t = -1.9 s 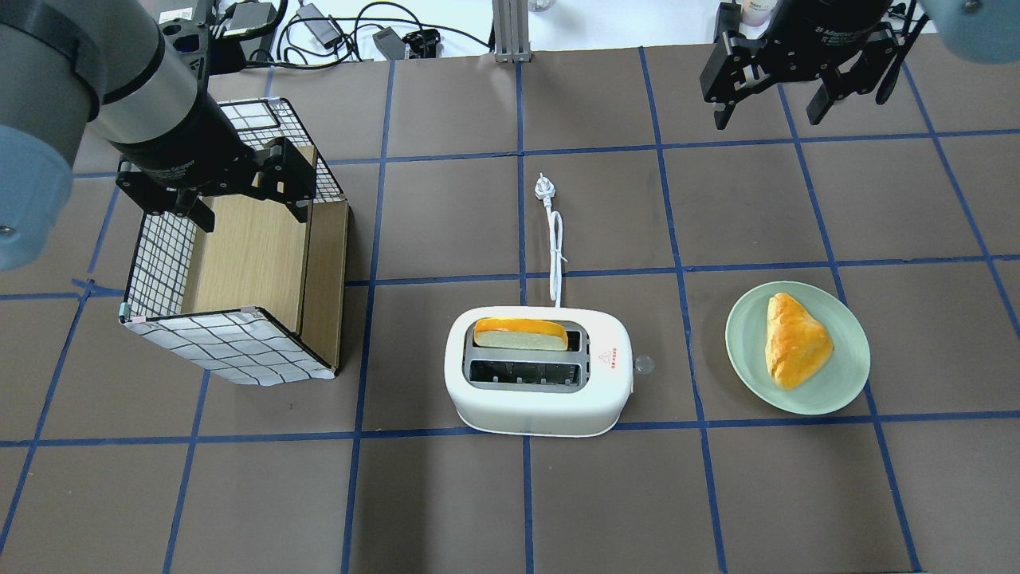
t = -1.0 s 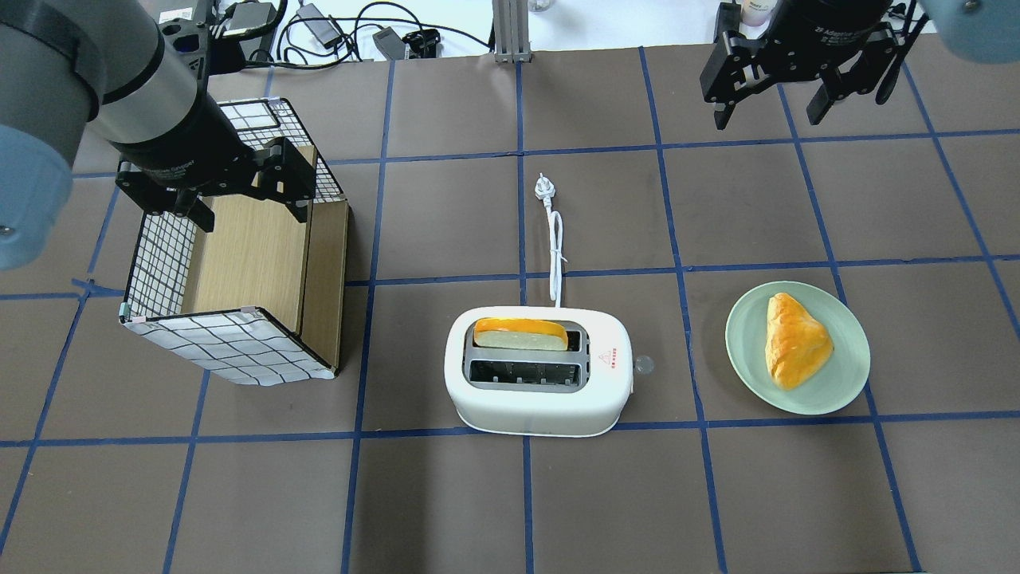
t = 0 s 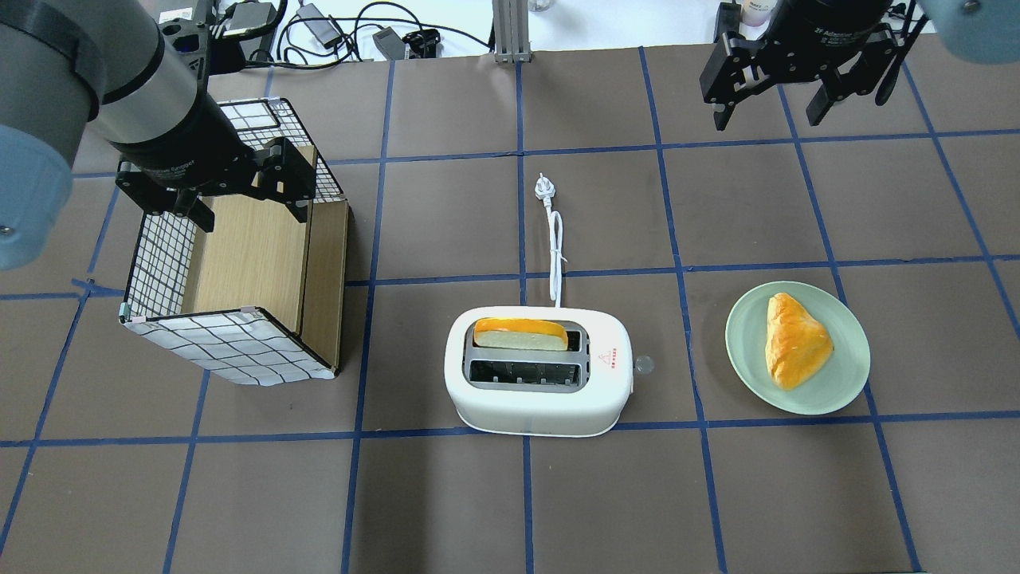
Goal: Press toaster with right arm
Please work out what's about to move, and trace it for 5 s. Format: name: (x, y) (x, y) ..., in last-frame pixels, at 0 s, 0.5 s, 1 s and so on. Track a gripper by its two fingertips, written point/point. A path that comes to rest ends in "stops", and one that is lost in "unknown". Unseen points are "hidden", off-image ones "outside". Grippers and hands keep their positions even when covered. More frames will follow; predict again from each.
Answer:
robot's right gripper: (721, 123)/(807, 119) (705, 152)/(787, 149) (692, 230)/(761, 230) (695, 239)/(765, 239) (682, 252)/(748, 254) (662, 315)/(718, 321) (656, 327)/(660, 328) (652, 342)/(652, 342) (647, 351)/(647, 351) stops

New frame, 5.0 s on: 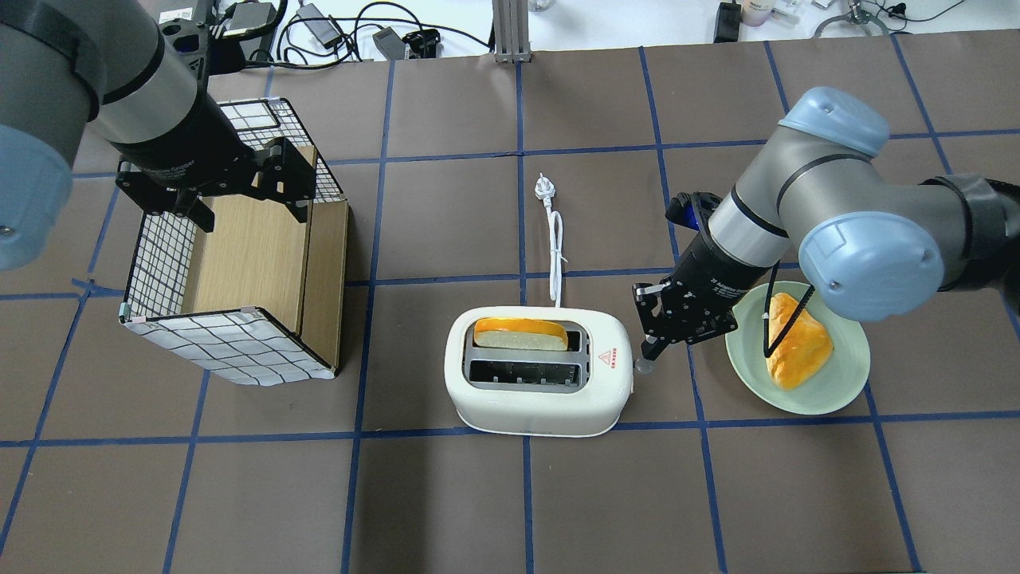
robot's right gripper: (647, 355)/(648, 355) (647, 356)/(647, 356) (647, 354)/(647, 354) (646, 359)/(646, 360) (645, 362)/(645, 362) (643, 365)/(643, 365) (641, 364)/(642, 364) (649, 342)/(649, 342) (686, 253)/(686, 253) (747, 163)/(753, 163) (730, 79)/(791, 81)

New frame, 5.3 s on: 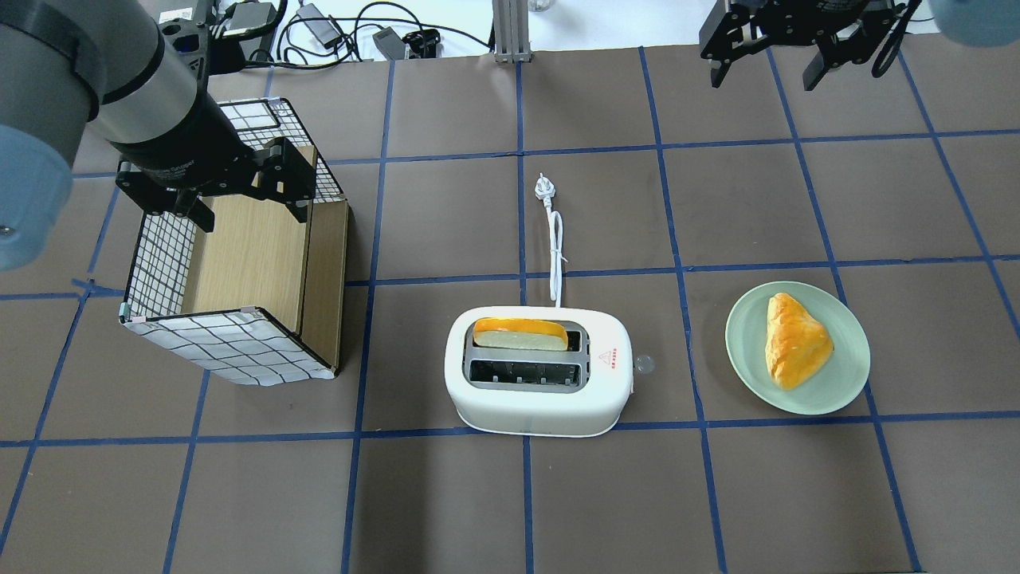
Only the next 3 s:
robot's right gripper: (718, 79)/(803, 82) (709, 94)/(795, 92) (703, 110)/(788, 107) (714, 123)/(801, 122) (720, 113)/(808, 111) (720, 115)/(807, 113) (707, 121)/(793, 121)

